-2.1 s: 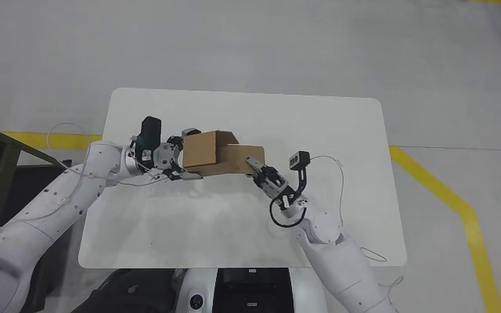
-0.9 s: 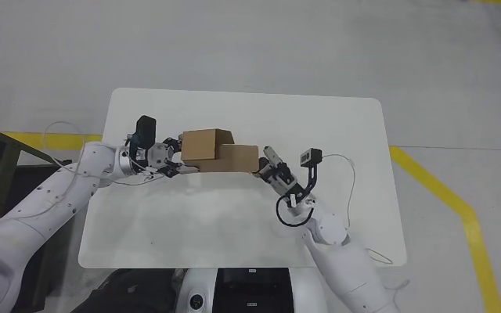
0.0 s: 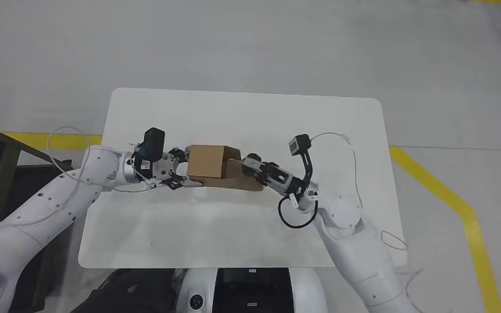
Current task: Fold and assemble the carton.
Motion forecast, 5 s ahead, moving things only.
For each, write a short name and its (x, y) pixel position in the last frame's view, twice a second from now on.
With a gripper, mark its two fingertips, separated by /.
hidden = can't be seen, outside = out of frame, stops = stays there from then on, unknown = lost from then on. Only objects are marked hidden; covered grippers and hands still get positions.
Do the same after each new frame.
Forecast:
brown cardboard carton: (219, 167) (221, 174) (223, 181) (223, 185) (224, 188) (226, 191) (226, 189) (225, 188) (226, 187) (228, 188) (230, 189)
robot's left gripper: (204, 150)/(203, 187) (208, 159)/(205, 196) (212, 165)/(207, 202) (215, 167)/(209, 203) (216, 169)/(209, 205) (218, 171)/(210, 208) (214, 165)/(208, 201) (216, 170)/(210, 203) (207, 158)/(205, 184) (209, 163)/(206, 188) (207, 163)/(205, 188)
robot's right gripper: (242, 159)/(242, 159) (224, 179)/(224, 179) (215, 186)/(215, 186) (211, 183)/(211, 183) (207, 184)/(207, 184) (204, 185)/(204, 185) (207, 186)/(207, 186) (201, 184)/(201, 184) (214, 180)/(214, 180) (212, 183)/(213, 183) (214, 176)/(214, 176)

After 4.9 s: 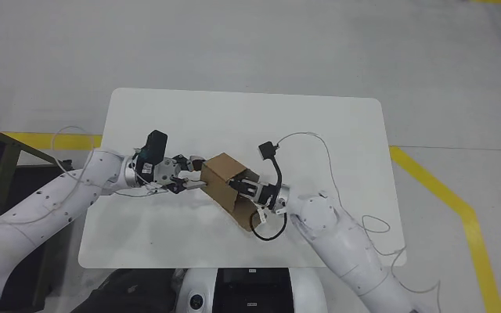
brown cardboard carton: (230, 188) (231, 194) (230, 198) (229, 200) (228, 197) (225, 194) (222, 195) (220, 196) (222, 194) (220, 184) (217, 178)
robot's left gripper: (208, 162)/(206, 188) (194, 151)/(193, 188) (191, 158)/(187, 205) (191, 158)/(187, 205) (191, 158)/(187, 205) (196, 163)/(189, 211) (203, 166)/(194, 216) (207, 169)/(197, 219) (209, 176)/(201, 214) (207, 171)/(202, 204) (205, 166)/(201, 199)
robot's right gripper: (213, 176)/(213, 176) (216, 183)/(216, 183) (211, 197)/(211, 197) (211, 197)/(211, 197) (211, 196)/(211, 196) (211, 196)/(211, 196) (207, 202)/(207, 202) (205, 205)/(205, 205) (206, 200)/(206, 200) (220, 202)/(217, 175) (230, 190)/(228, 160)

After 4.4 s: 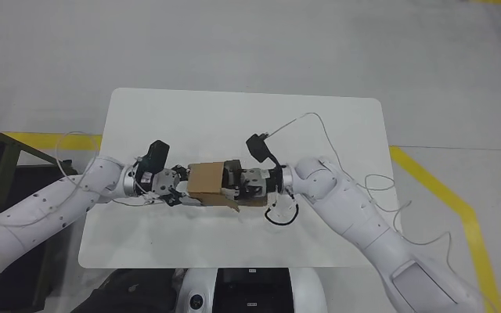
brown cardboard carton: (220, 185) (218, 179) (215, 173) (215, 173) (217, 181) (219, 189) (219, 188) (219, 187) (221, 189) (222, 191) (224, 194)
robot's left gripper: (207, 170)/(201, 206) (206, 168)/(201, 200) (198, 159)/(196, 190) (201, 161)/(198, 193) (205, 169)/(200, 202) (208, 175)/(202, 209) (207, 174)/(201, 208) (206, 174)/(200, 208) (206, 178)/(201, 210) stops
robot's right gripper: (217, 199)/(215, 175) (227, 195)/(225, 166) (245, 186)/(244, 153) (235, 210)/(247, 160) (228, 203)/(246, 154) (223, 209)/(235, 166) (225, 197)/(227, 188) (230, 206)/(234, 186) (237, 196)/(237, 195) (229, 198)/(229, 197) (222, 208)/(224, 198)

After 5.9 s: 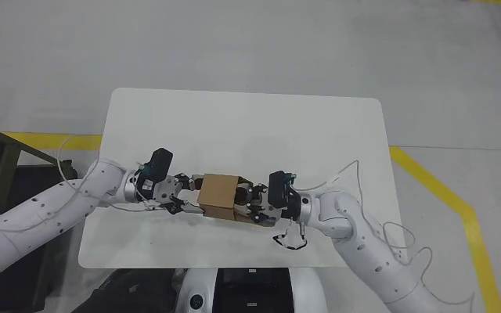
brown cardboard carton: (229, 200) (229, 197) (229, 196) (230, 198) (229, 196) (223, 184) (218, 173) stops
robot's left gripper: (210, 183)/(205, 211) (208, 181)/(203, 209) (208, 182)/(202, 210) (208, 182)/(203, 210) (209, 181)/(204, 209) (202, 170)/(198, 197) (193, 160)/(191, 188) stops
robot's right gripper: (227, 209)/(230, 192) (247, 200)/(252, 176) (247, 179)/(247, 179) (235, 190)/(235, 189) (235, 191)/(238, 184) (261, 184)/(272, 161) (275, 181)/(279, 174) (276, 178)/(276, 179) (274, 172)/(275, 186) stops

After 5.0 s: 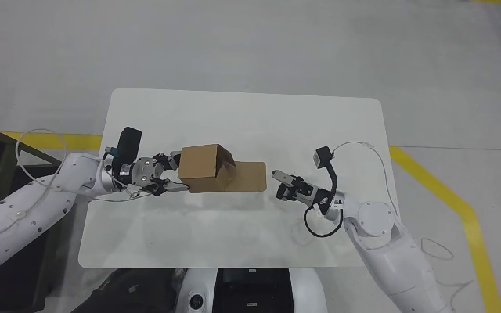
brown cardboard carton: (216, 170) (216, 170) (216, 170) (217, 169) (219, 168) (223, 171) (235, 191) (259, 213) (275, 225) stops
robot's left gripper: (192, 158)/(190, 187) (192, 158)/(190, 187) (192, 158)/(190, 187) (192, 158)/(190, 187) (194, 155)/(193, 184) (198, 160)/(197, 189) (206, 176)/(206, 184) (206, 176)/(206, 176) (204, 168)/(204, 186) (203, 156)/(203, 206) (206, 159)/(206, 208)
robot's right gripper: (274, 172)/(275, 186) (274, 172)/(275, 186) (274, 172)/(275, 186) (274, 172)/(275, 186) (270, 173)/(272, 182) (262, 173)/(262, 174) (256, 173)/(256, 175) (261, 163)/(261, 171) (280, 185)/(283, 187) (290, 213)/(304, 200) (282, 241)/(308, 216)

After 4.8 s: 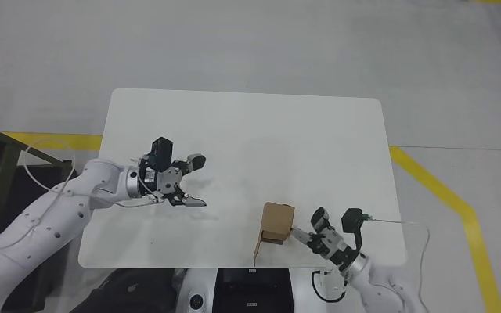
brown cardboard carton: (275, 225) (275, 225) (275, 225) (271, 214) (269, 204) (264, 198) (258, 192) (260, 191) (262, 190) (262, 189) (261, 186)
robot's right gripper: (290, 232)/(311, 211) (274, 248)/(305, 221) (269, 242)/(304, 216) (269, 225)/(287, 212) (267, 216)/(284, 205) (271, 202)/(281, 196) (271, 197)/(271, 197) (259, 198)/(273, 188) (260, 212)/(291, 191) (264, 205)/(299, 184) (262, 197)/(292, 178)

